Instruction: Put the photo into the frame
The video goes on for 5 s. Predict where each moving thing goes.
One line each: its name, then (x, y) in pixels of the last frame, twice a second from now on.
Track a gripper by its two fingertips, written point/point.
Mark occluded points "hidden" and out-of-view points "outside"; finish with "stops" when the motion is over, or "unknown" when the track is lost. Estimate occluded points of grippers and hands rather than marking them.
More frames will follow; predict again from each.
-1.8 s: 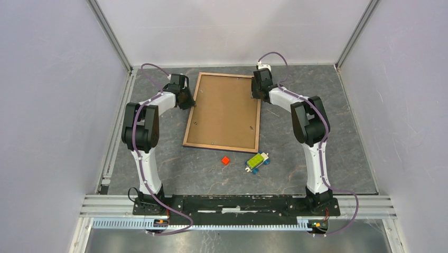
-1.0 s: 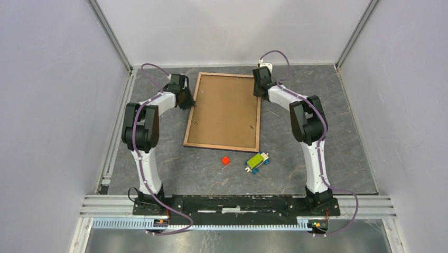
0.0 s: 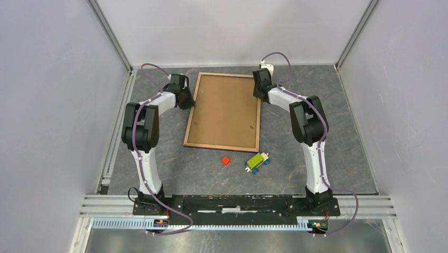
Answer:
robot's right gripper: (258, 93)/(261, 93) (258, 93)/(261, 93) (255, 107)/(267, 105) (249, 122)/(261, 118) (249, 126)/(260, 123) (253, 125)/(259, 123) (252, 127)/(260, 124) (255, 126)/(259, 124) (252, 127)/(261, 125) (252, 127)/(259, 129) (254, 128)/(259, 131)

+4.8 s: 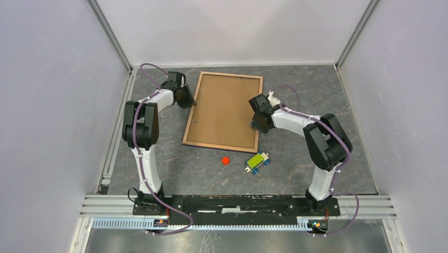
wooden picture frame: (225, 111) (225, 111) (226, 112) (225, 111) (224, 107) (223, 106) (222, 106) (220, 106) stops
robot's left gripper: (193, 105)/(196, 104) (193, 105)/(196, 103) (193, 105)/(196, 103) (194, 105)/(197, 103) (192, 105)/(194, 103) (191, 105)/(193, 103) (182, 126)/(193, 118) (203, 153)/(212, 138) (215, 144)/(216, 135) (211, 141)/(212, 137) (202, 136)/(204, 133)
robot's right gripper: (253, 128)/(259, 131) (255, 129)/(259, 131) (255, 129)/(258, 131) (252, 127)/(259, 131) (251, 118)/(259, 120) (251, 117)/(258, 117) (247, 119)/(254, 119) (244, 123)/(251, 124) (244, 124)/(251, 125) (244, 123)/(251, 124) (249, 122)/(257, 122)

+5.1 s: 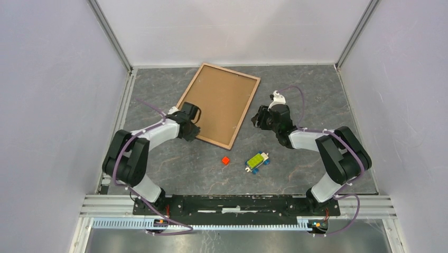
wooden picture frame: (217, 105) (201, 119) (201, 120) (201, 119) (205, 112) (208, 112) (206, 116) (206, 115) (210, 111) (225, 112) (226, 110)
robot's left gripper: (193, 137)/(196, 134) (159, 142)/(172, 131) (186, 148)/(202, 140) (207, 160)/(222, 152) (196, 150)/(208, 137) (184, 142)/(194, 129) (184, 142)/(193, 132) (184, 143)/(191, 135) (193, 138)/(197, 134) (203, 135)/(207, 132) (197, 128)/(203, 126)
robot's right gripper: (253, 119)/(261, 119) (256, 118)/(266, 118) (244, 97)/(252, 94) (246, 102)/(250, 101) (252, 115)/(254, 115) (249, 134)/(253, 132) (230, 152)/(236, 149) (231, 111)/(247, 104) (249, 90)/(266, 85) (253, 96)/(268, 89) (259, 102)/(274, 97)

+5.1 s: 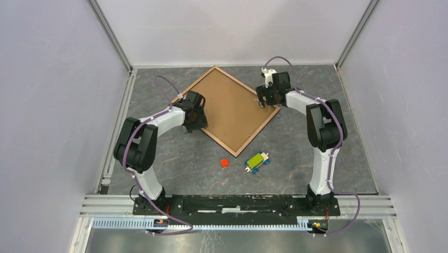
robot's right gripper: (260, 104)/(274, 99) (263, 109)/(268, 108) (262, 116)/(271, 113) (259, 114)/(269, 109) (256, 112)/(266, 107) (256, 110)/(263, 107) (257, 109)/(263, 107) (259, 108)/(263, 107) (260, 110)/(264, 109) (261, 112)/(265, 111) (260, 113)/(267, 111)

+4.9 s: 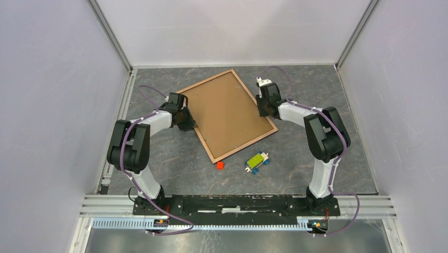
robot's right gripper: (261, 112)/(266, 111) (252, 101)/(262, 98) (254, 106)/(259, 105) (252, 109)/(265, 105) (241, 91)/(254, 87) (240, 92)/(252, 88) (240, 88)/(248, 86) (241, 87)/(247, 86) (243, 87)/(247, 86) (243, 88)/(247, 87) (243, 92)/(256, 88)

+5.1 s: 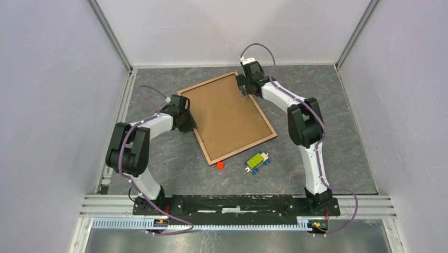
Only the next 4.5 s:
wooden picture frame: (225, 116) (225, 116) (225, 116) (225, 116) (225, 116) (220, 112) (217, 108) stops
robot's left gripper: (192, 129)/(197, 127) (186, 138)/(198, 132) (177, 140)/(191, 132) (174, 141)/(188, 131) (173, 140)/(187, 131) (177, 141)/(191, 132) (193, 136)/(202, 127) (200, 134)/(202, 131) (203, 133)/(204, 130) (201, 129)/(203, 124)
robot's right gripper: (245, 91)/(260, 87) (239, 108)/(257, 102) (217, 147)/(230, 137) (207, 159)/(218, 148) (205, 160)/(211, 154) (212, 155)/(212, 155) (215, 148)/(215, 148) (216, 149)/(216, 149) (219, 149)/(219, 149) (215, 145)/(215, 145)

